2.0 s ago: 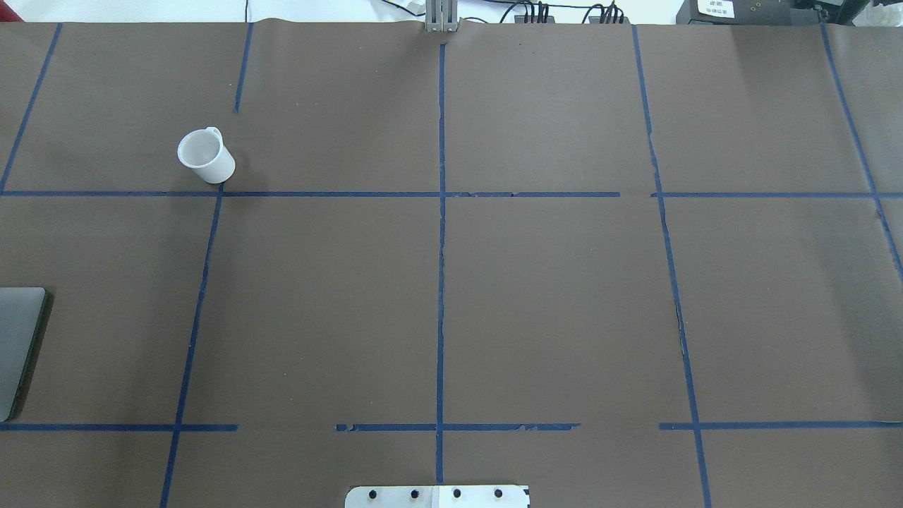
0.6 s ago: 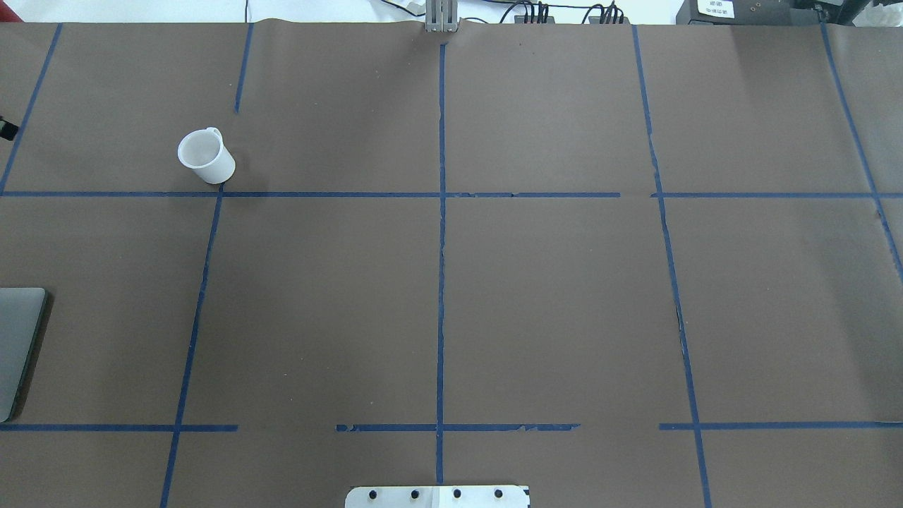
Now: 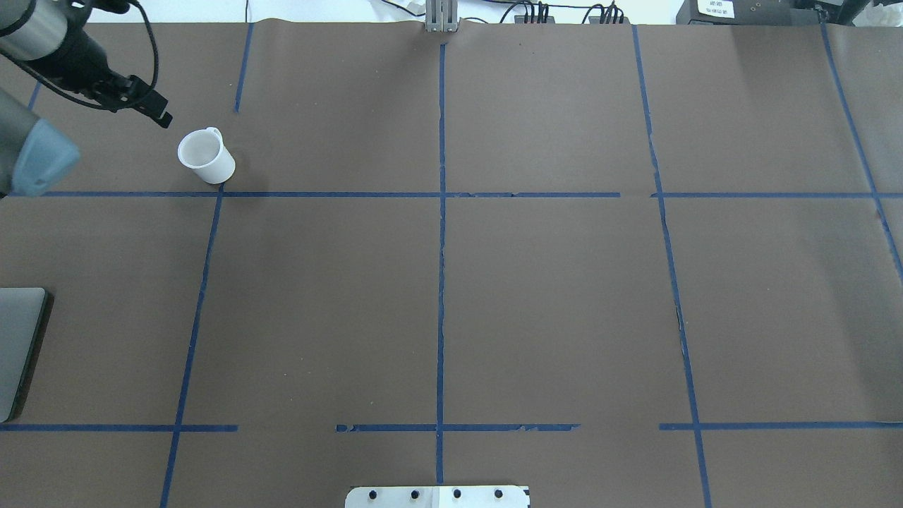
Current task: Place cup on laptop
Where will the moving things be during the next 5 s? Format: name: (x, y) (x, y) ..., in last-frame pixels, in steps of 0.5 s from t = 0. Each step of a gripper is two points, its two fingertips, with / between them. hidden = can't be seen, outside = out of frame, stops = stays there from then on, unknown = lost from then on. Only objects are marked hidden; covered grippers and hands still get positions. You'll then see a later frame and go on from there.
white cup: (206, 155) (206, 155) (206, 155) (206, 155) (206, 155) (202, 153) (185, 137) (117, 154) (11, 247) hidden hidden
black robot gripper: (168, 124)/(117, 110) (221, 112)/(170, 105) (234, 123)/(185, 116) (235, 134)/(194, 127) (228, 141)/(200, 135) (221, 138)/(206, 134) (202, 120)/(187, 117) (167, 107)/(151, 104) outside outside outside

